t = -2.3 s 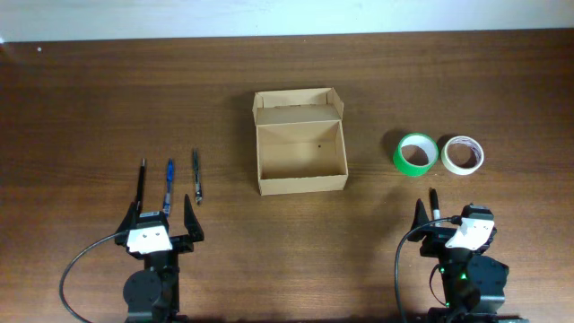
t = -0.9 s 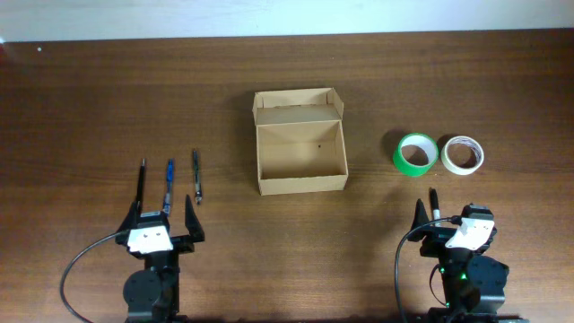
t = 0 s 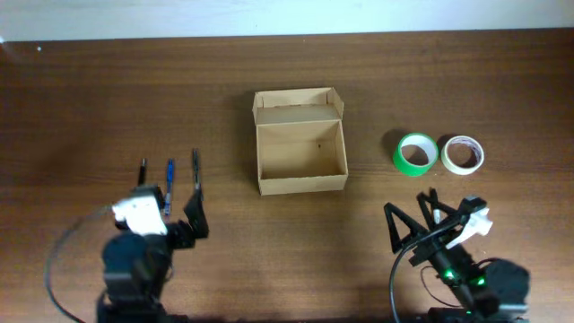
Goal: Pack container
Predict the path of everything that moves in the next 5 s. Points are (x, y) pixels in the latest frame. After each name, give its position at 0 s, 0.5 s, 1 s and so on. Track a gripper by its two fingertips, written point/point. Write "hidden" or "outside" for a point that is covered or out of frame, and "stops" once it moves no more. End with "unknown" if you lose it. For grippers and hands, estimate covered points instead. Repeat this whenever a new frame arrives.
green tape roll: (416, 154) (416, 154) (416, 154) (416, 154) (415, 155) (414, 150) (396, 127) (313, 122) (291, 146) (287, 152) (283, 158)
robot's left gripper: (150, 197)/(197, 191) (129, 140)/(179, 136) stops
robot's right gripper: (390, 205)/(420, 196) (428, 151)/(479, 154) (419, 133)/(459, 147) (427, 142)/(462, 158) (418, 150)/(446, 163) (420, 169)/(422, 170) (432, 118)/(433, 118) (325, 114)/(325, 114) (305, 144)/(305, 143) (295, 151)/(298, 150) (291, 151)/(306, 144)

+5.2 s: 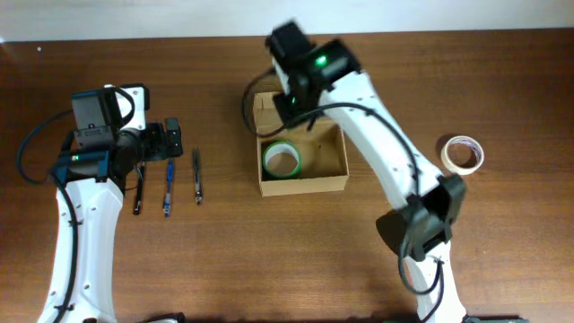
white tape roll: (462, 155) (462, 155) (462, 155) (462, 155) (460, 154) (461, 110) (316, 97) (295, 126) (280, 148) (284, 145) (283, 151)
robot's right gripper: (288, 120)/(307, 112) (485, 49)/(525, 57) (476, 148)/(500, 170) (463, 154)/(484, 175) (470, 169)/(471, 170) (472, 129)/(472, 130) (333, 87)/(334, 87) (293, 138)/(293, 138) (294, 138)/(295, 138) (299, 135)/(299, 135) (291, 145)/(303, 137)

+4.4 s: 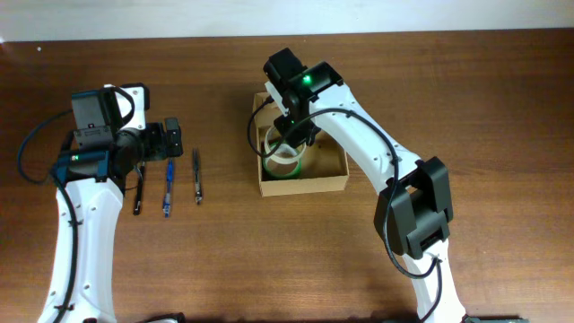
white marker with black cap: hidden hidden hidden (436, 218) (436, 218) (436, 218) (436, 218) (434, 218) (430, 216) (425, 215) (421, 183)
robot's right gripper: (300, 134)/(300, 134) (293, 143)/(301, 138) (295, 133)/(313, 121) (436, 92)/(472, 89) (419, 182)/(456, 184) (418, 207)/(449, 210) (421, 219)/(450, 223) (428, 215)/(444, 218) (426, 211)/(441, 213) (430, 210)/(433, 211) (424, 180)/(424, 180)

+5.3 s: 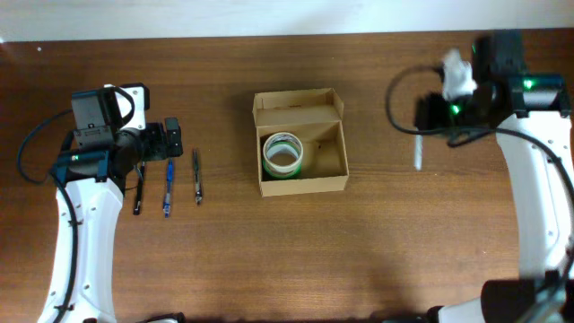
white marker with black cap: (419, 136) hidden (301, 154) (303, 165) (305, 176) hidden hidden hidden hidden hidden hidden
robot's left gripper: (133, 137)/(179, 132) (133, 137)/(178, 132) (133, 137)/(178, 132) (133, 137)/(178, 132) (133, 137)/(178, 132) (133, 137)/(178, 132) (133, 137)/(179, 132) (138, 156)/(184, 153) (113, 180)/(157, 178) (123, 192)/(158, 190) (128, 193)/(160, 190)
robot's right gripper: (413, 118)/(414, 118) (308, 135)/(309, 134) (291, 153)/(291, 152) (293, 160)/(293, 160) (295, 177)/(294, 172) (287, 164)/(293, 143) (440, 74)/(481, 55) (495, 123)/(546, 143) (453, 163)/(496, 182) (447, 168)/(489, 187) (447, 168)/(489, 187)

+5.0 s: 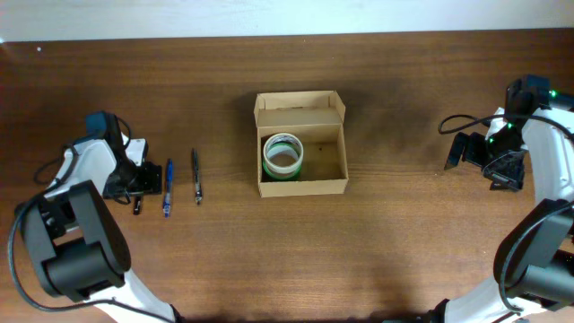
black pen: (140, 187) (142, 186) (145, 143) (143, 79) hidden (308, 167) (304, 176) stops
robot's left gripper: (128, 193)/(160, 190) (144, 192)/(145, 192) (139, 154)/(139, 154) (217, 75)/(218, 76) (305, 150)/(305, 150) (301, 170)/(301, 170) (293, 164)/(297, 179) (235, 108)/(256, 135) (141, 179)/(174, 182) (157, 189)/(186, 189) (156, 196)/(182, 195)

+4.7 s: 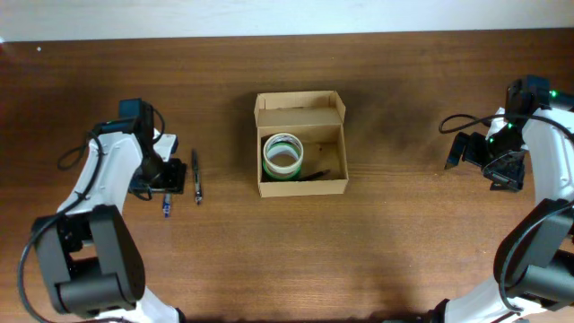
blue pen: (168, 188) (168, 188) (185, 181) (238, 161) (291, 141) (296, 163) hidden hidden hidden hidden hidden
robot's left gripper: (154, 191)/(183, 191) (160, 198)/(182, 198) (173, 199)/(173, 199) (174, 104)/(175, 104) (291, 147)/(292, 148) (291, 171)/(291, 171) (293, 173)/(293, 174) (289, 156)/(295, 174) (133, 95)/(168, 107) (175, 171)/(195, 169) (186, 174)/(204, 171)

